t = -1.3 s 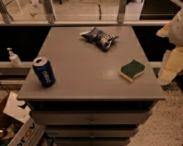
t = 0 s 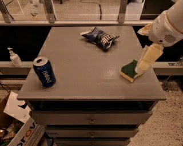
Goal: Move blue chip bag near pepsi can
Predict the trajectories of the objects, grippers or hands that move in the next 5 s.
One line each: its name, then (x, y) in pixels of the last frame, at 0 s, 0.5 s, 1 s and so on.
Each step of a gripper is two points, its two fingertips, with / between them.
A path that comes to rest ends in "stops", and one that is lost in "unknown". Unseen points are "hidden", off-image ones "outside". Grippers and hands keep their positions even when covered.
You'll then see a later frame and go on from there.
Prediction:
blue chip bag: (99, 38) (99, 38) (99, 38) (99, 38) (99, 38) (99, 38) (98, 37) (98, 36) (95, 36) (92, 39) (85, 40)
robot gripper: (137, 71)/(138, 32) (130, 68)/(132, 33) (121, 68)/(125, 35) (112, 67)/(120, 36) (105, 60)/(116, 33) (102, 55)/(113, 31) (99, 51)/(109, 30) (97, 45)/(105, 31) (99, 39)/(102, 33) (99, 36)/(100, 34) (94, 37)/(96, 34)

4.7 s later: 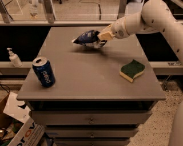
blue chip bag: (91, 39) (83, 40) (79, 41) (74, 48) (71, 56) (68, 62) (67, 64) (67, 65) (67, 65) (69, 65) (69, 65)
blue pepsi can: (44, 72) (44, 72) (44, 72) (44, 72) (43, 73) (41, 75) stops
robot gripper: (98, 36)/(99, 34) (92, 37)/(94, 34) (89, 38)/(91, 34) (85, 44)/(86, 41) (80, 52)/(82, 48) (77, 59)/(78, 55) (76, 63)/(77, 58) (75, 67)/(76, 60) (74, 74)/(76, 59) (77, 81)/(79, 52) (79, 81)/(82, 48)

